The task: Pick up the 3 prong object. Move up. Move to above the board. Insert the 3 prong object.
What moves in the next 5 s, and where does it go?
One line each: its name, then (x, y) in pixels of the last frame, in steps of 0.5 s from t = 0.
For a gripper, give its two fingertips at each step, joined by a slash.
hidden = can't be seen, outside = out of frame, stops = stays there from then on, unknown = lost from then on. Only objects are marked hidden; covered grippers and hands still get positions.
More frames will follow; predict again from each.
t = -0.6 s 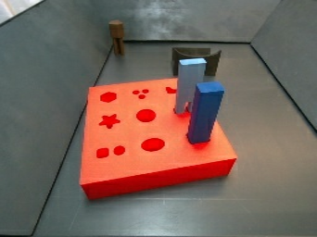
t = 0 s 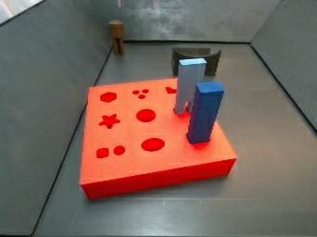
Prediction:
brown three-prong peg: (117, 36) (119, 36) (120, 36) (120, 36) (120, 35) (120, 29) (119, 16) (129, 0) hidden hidden hidden
gripper: (154, 8)/(125, 7) (133, 23)/(106, 23) (133, 32)/(107, 34) (127, 33)/(115, 35) (126, 33)/(114, 34) (127, 28)/(115, 29) (126, 13)/(114, 14) outside outside outside outside

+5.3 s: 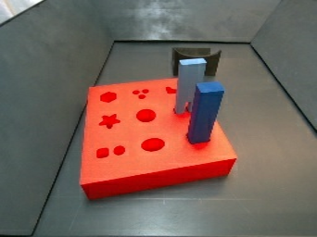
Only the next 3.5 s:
brown three-prong peg: hidden hidden hidden hidden (142, 15) (143, 40) (143, 57) (141, 64)
gripper: outside outside outside outside (157, 13)/(132, 12) (156, 41)/(135, 40) (153, 59)/(134, 56) (150, 72)/(132, 69)

